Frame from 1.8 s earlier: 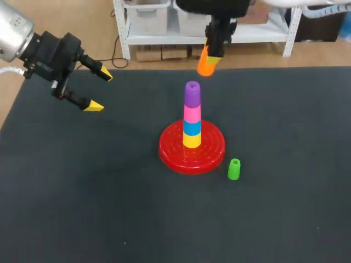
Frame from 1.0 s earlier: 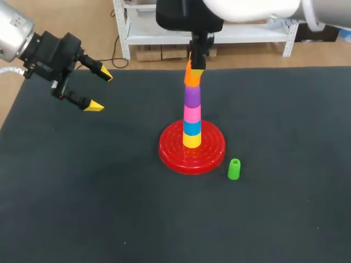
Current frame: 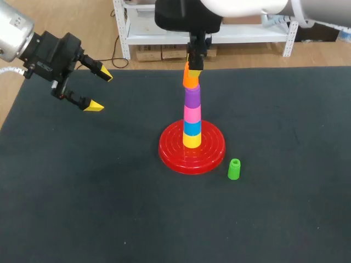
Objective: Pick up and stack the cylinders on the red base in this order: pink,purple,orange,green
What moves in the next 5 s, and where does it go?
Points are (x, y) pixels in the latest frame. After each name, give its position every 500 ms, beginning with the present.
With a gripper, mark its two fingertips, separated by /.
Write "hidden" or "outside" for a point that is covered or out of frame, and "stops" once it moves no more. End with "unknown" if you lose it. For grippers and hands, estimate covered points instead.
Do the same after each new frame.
robot's right gripper: (193, 75)/(192, 66) (196, 78)/(195, 70) (196, 81)/(195, 73) (195, 80)/(194, 71) (196, 86)/(193, 63) (217, 83)/(216, 57) (229, 144)/(231, 117) (231, 168)/(234, 138) (235, 177)/(241, 149) (235, 182)/(242, 154) (232, 182)/(238, 154)

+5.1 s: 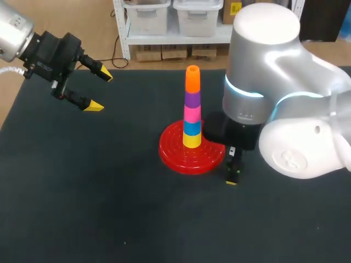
green cylinder: (234, 169) (235, 169) (236, 145) (238, 122) (235, 92) (224, 55) (208, 56) (198, 57) (194, 57) stops
robot's right gripper: (232, 182)/(238, 154) (234, 177)/(238, 161) (236, 173)/(237, 165) (237, 141)/(239, 133) (237, 87)/(239, 79) (227, 55)/(227, 46) (210, 56)/(209, 47) (199, 60)/(198, 51) (196, 60)/(194, 52) (194, 56)/(192, 48) (197, 60)/(195, 52)

